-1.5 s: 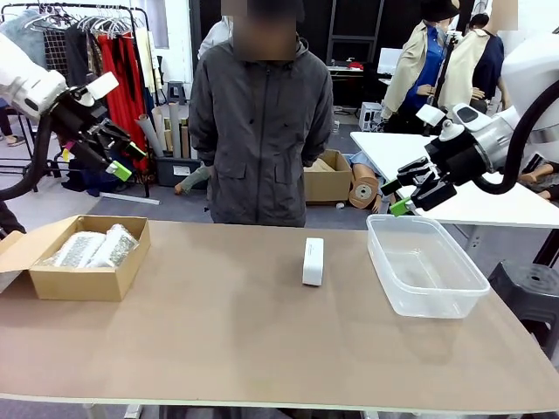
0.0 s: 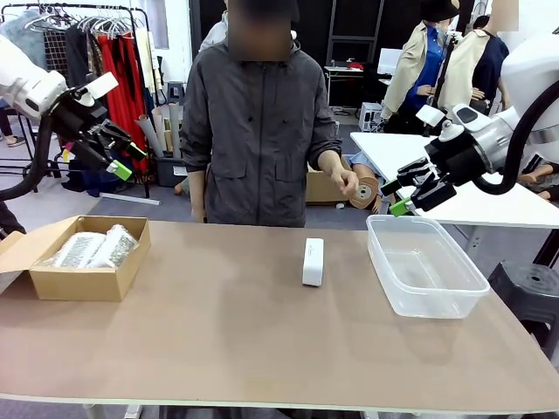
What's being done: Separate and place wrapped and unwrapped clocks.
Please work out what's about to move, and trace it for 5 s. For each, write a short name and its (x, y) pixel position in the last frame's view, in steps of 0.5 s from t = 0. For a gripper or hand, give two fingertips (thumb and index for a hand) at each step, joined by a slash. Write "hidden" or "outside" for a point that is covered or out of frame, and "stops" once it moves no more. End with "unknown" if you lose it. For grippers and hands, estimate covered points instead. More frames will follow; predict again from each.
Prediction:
hand on the left: (204, 225)/(200, 234) (206, 226)/(202, 235) (208, 227)/(203, 236) (214, 223)/(211, 230) (223, 218)/(219, 223) (227, 217)/(224, 222) stops
hand on the right: (343, 190)/(352, 194) (327, 199)/(335, 208) (312, 209)/(317, 222) (310, 208)/(315, 222) (312, 204)/(316, 219) stops
robot's right gripper: (384, 194)/(393, 211) (384, 194)/(393, 211) (384, 194)/(393, 211) (384, 194)/(393, 211) (384, 194)/(393, 211) (384, 194)/(393, 211) (370, 192)/(378, 209) (361, 188)/(347, 202) (369, 193)/(353, 208) (371, 195)/(352, 207) (369, 196)/(336, 208)

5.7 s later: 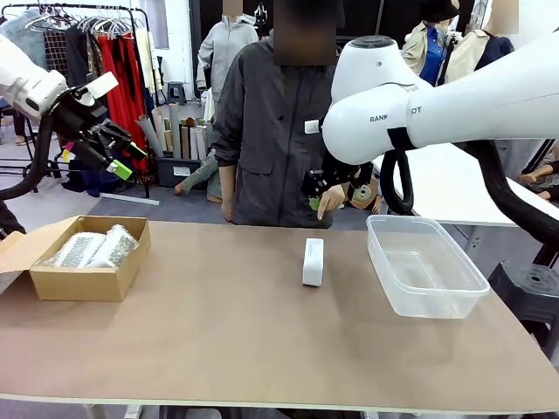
white rectangular clock: (313, 262) (313, 262) (313, 262) (313, 262) (313, 262) (313, 262) (313, 262) (313, 262) (313, 262) (312, 263) (314, 235)
hand on the right: (316, 204)/(320, 219) (317, 205)/(320, 220) (316, 206)/(318, 220) (314, 206)/(316, 220) outside outside outside (351, 203)/(358, 209) (354, 205)/(362, 209) outside outside
robot's right gripper: (350, 199)/(315, 206) (350, 200)/(316, 208) (350, 202)/(315, 209) (345, 225)/(308, 224) (335, 243)/(301, 238) (335, 253)/(302, 248) (334, 254)/(301, 248) (331, 258)/(299, 251) (328, 262)/(301, 257) (323, 262)/(306, 259) (329, 242)/(310, 239)

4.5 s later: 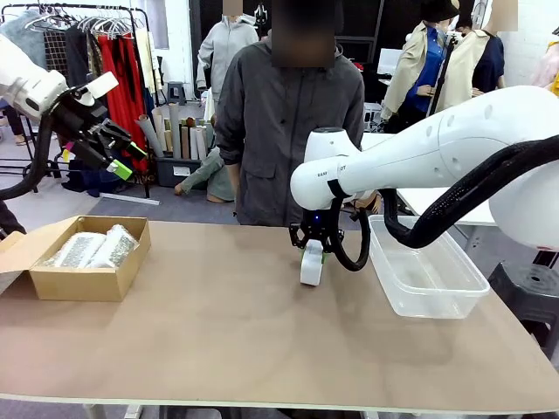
white rectangular clock: (312, 263) (314, 235) (315, 208) (307, 183) (306, 177) (304, 171) (302, 167) (302, 167) (302, 167) (326, 173) (355, 180)
robot's right gripper: (323, 262)/(306, 259) (329, 242)/(310, 239) (326, 212)/(306, 210) (318, 184)/(297, 182) (314, 165)/(292, 163) (312, 164)/(290, 161) (312, 164)/(290, 162) (312, 164)/(290, 162) (312, 164)/(290, 162) (310, 167)/(287, 165) (341, 172)/(317, 170)

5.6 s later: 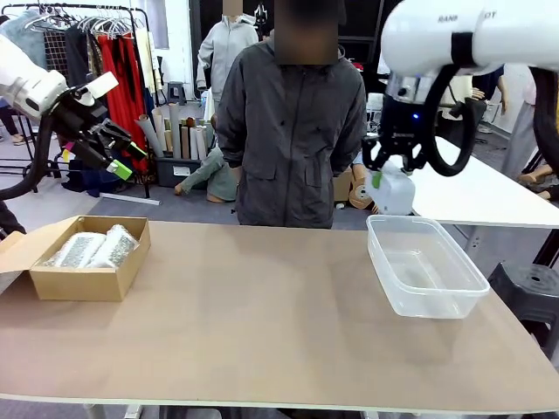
white rectangular clock: (390, 189) (416, 193) (423, 197) (419, 197) (426, 209) (428, 228) (424, 244) (424, 249) (424, 251) (424, 256) (424, 264)
robot's right gripper: (400, 187)/(379, 186) (425, 191)/(404, 192) (428, 194)/(408, 195) (427, 194)/(406, 195) (433, 204)/(413, 204) (435, 228)/(416, 226) (429, 242)/(411, 240) (429, 248)/(410, 246) (428, 249)/(410, 247) (428, 250)/(410, 248) (430, 260)/(412, 258)

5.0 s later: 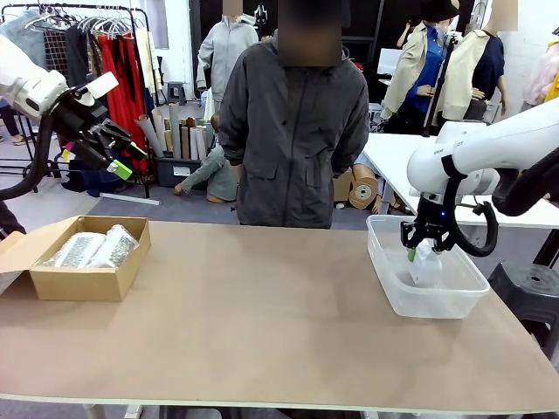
robot's right gripper: (430, 260)/(412, 258) (429, 263)/(411, 261) (427, 265)/(410, 263) (428, 265)/(408, 263) (436, 262)/(403, 259) (437, 257)/(404, 254) (437, 258)/(404, 255) (437, 258)/(404, 255) (444, 245)/(413, 248) (422, 223)/(411, 233) (396, 200)/(396, 212)

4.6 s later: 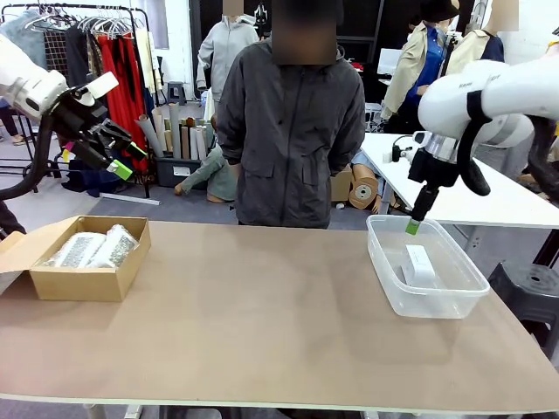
robot's right gripper: (417, 219)/(410, 231) (393, 196)/(393, 207) (391, 196)/(392, 206) (387, 193)/(395, 207) (381, 171)/(391, 185) (379, 167)/(388, 180) stops

